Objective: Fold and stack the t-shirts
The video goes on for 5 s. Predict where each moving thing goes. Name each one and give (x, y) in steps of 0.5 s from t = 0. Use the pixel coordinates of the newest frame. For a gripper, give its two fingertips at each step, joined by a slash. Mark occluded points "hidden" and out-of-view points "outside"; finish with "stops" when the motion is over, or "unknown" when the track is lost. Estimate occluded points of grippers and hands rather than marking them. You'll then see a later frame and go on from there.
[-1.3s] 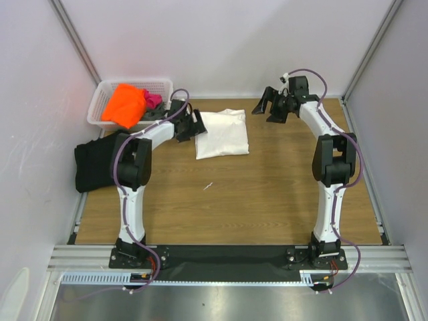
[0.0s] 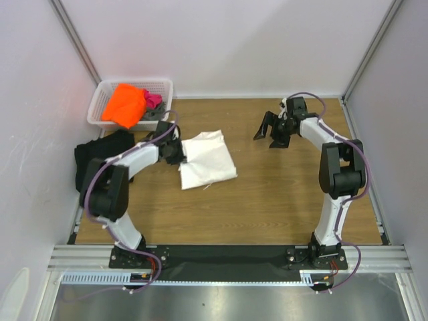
folded white t-shirt: (207, 160) (165, 167) (132, 162) (120, 162) (112, 162) (105, 164) stops
robot's left gripper: (185, 161)/(185, 161) (143, 159)/(143, 159) (113, 149)/(113, 149) (95, 149)/(95, 149) (82, 154)/(82, 154) (80, 161)/(80, 161) (70, 161)/(88, 152) (84, 133)/(105, 121) (109, 146)/(124, 132) (107, 138)/(123, 124) (88, 123)/(113, 114)
robot's right gripper: (255, 139)/(270, 146) (254, 138)/(269, 145) (256, 137)/(271, 144) (257, 137)/(272, 144) (256, 133)/(270, 140) (256, 130)/(271, 138) (255, 125)/(271, 132) (262, 105)/(279, 111) (276, 109)/(296, 116) (285, 103)/(305, 111) (299, 90)/(322, 97)

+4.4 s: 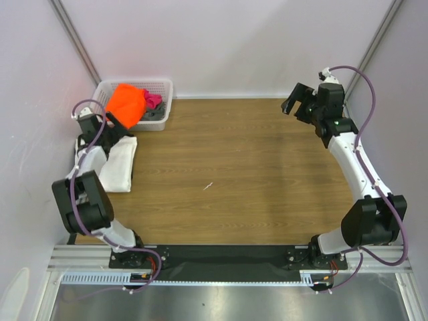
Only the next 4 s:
robot's left gripper: (109, 142)/(125, 128) (87, 120)/(111, 111) (126, 152)/(148, 147) (126, 173)/(144, 162) stops
robot's right gripper: (284, 105)/(304, 113) (297, 89)/(320, 96) (298, 130)/(318, 140) (291, 158)/(309, 168) stops

